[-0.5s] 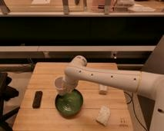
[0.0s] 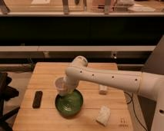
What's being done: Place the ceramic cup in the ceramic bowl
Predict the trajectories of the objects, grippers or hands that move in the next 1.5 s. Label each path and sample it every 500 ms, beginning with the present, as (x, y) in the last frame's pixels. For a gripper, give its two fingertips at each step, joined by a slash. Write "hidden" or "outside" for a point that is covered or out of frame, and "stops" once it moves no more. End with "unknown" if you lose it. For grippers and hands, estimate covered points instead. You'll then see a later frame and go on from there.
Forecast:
robot's right gripper: (69, 92)/(66, 90) (71, 94)/(64, 89) stops

